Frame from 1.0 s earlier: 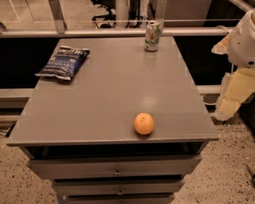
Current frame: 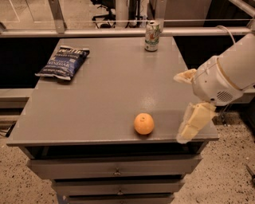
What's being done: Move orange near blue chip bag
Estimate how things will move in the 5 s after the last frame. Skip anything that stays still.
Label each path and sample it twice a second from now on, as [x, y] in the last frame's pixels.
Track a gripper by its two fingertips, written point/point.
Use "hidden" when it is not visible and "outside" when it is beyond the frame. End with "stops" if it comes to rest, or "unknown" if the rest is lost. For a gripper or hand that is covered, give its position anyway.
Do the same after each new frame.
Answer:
orange: [144, 124] [144, 124] [144, 124] [144, 122] [144, 121] [152, 103] [153, 93] [143, 88] [121, 79] [95, 71] [84, 69]
white robot gripper with yellow fingers: [175, 78]/[180, 141] [162, 84]/[165, 145] [150, 90]/[149, 149] [145, 100]/[144, 140] [140, 110]/[138, 131] [148, 92]/[146, 113] [149, 82]/[147, 102] [139, 78]/[136, 97] [118, 71]/[114, 87] [93, 63]/[88, 78] [83, 61]/[77, 76]

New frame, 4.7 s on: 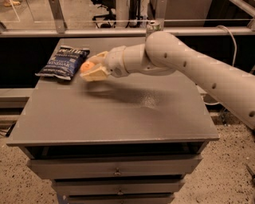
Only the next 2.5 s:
orange: [88, 69] [82, 69] [79, 69] [79, 70] stops
white robot gripper with yellow fingers: [87, 61]/[81, 76] [82, 61]/[75, 75] [79, 61]/[73, 75] [82, 59]/[71, 79] [89, 55]/[73, 86] [93, 54]/[75, 90]

